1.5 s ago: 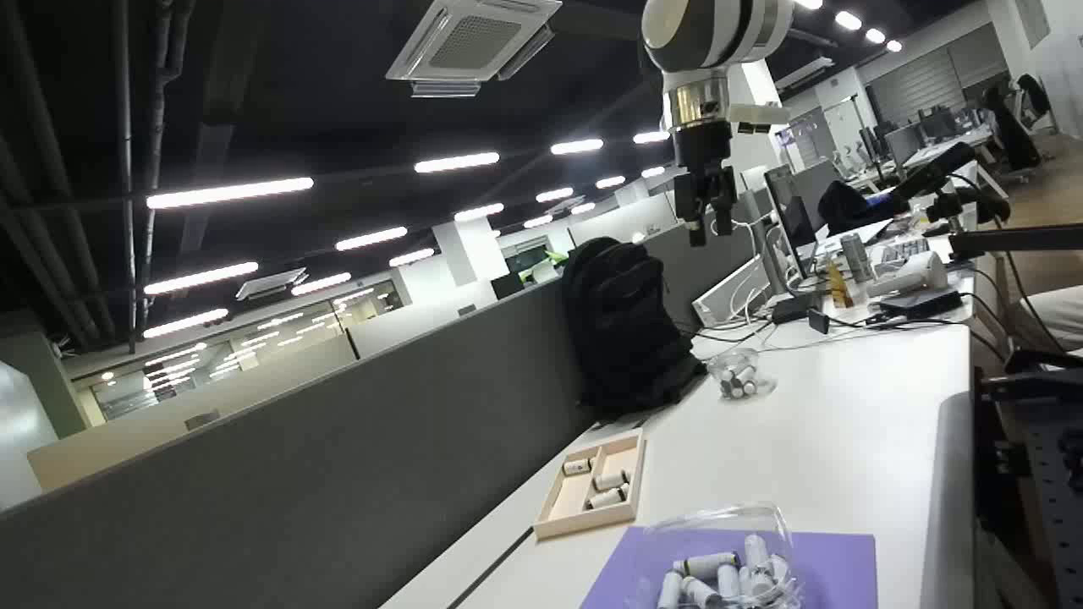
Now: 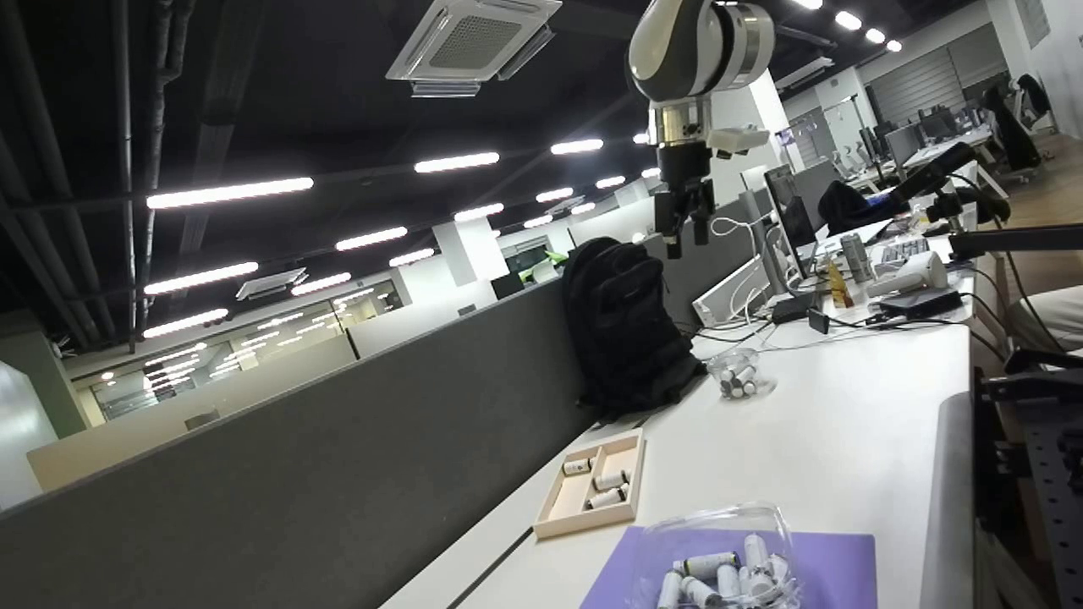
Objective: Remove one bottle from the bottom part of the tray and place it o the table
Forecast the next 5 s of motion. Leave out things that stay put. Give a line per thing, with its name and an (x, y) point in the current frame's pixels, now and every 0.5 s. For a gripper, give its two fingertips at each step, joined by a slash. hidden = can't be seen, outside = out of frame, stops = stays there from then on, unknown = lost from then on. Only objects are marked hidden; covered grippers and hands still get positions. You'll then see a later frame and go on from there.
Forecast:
small white bottle with dark cap: (611, 480) (611, 480) (611, 480) (611, 480) (611, 480) (611, 480) (611, 480) (611, 480) (611, 480) (611, 479) (598, 463)
gripper: (700, 243)/(676, 257) (623, 287)/(605, 304) (591, 336)/(576, 352) (591, 344)/(578, 361) (603, 372)/(593, 391) (602, 402)/(594, 425) (608, 423)/(601, 446) (613, 443)/(605, 465) (618, 457)/(612, 477) (621, 473)/(618, 481) (608, 466)/(607, 472)

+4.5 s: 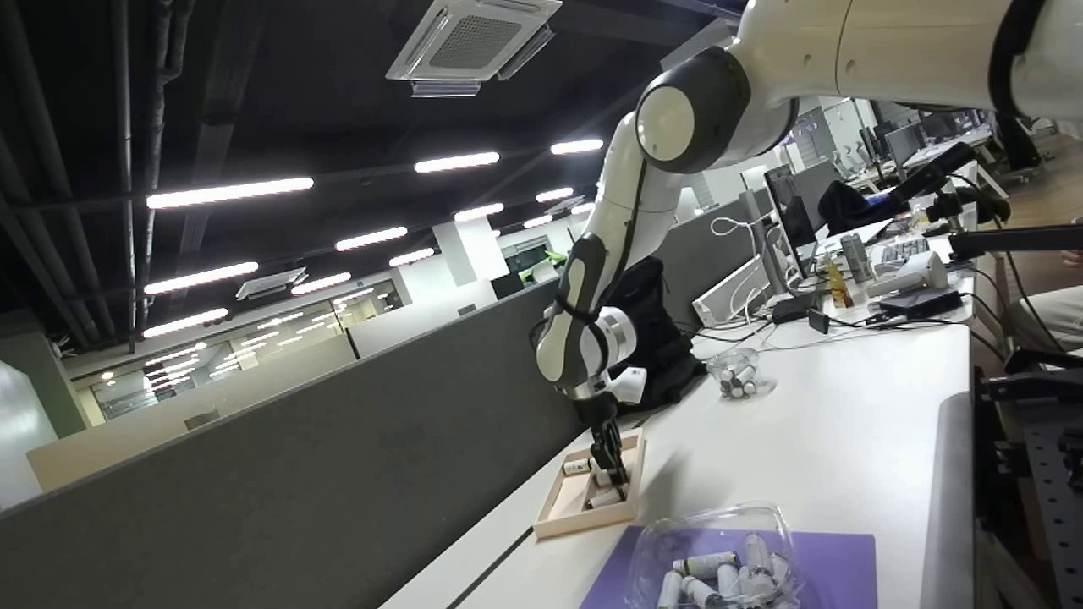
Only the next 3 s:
small white bottle with dark cap: (611, 479) (597, 462) (598, 462) (618, 486) (648, 523) (653, 533) (653, 533)
gripper: (620, 473)/(619, 481) (606, 464)/(605, 471) (592, 449)/(594, 454) (625, 487)/(631, 492) (643, 515)/(656, 527) (625, 492)/(648, 515) (593, 430)/(607, 452)

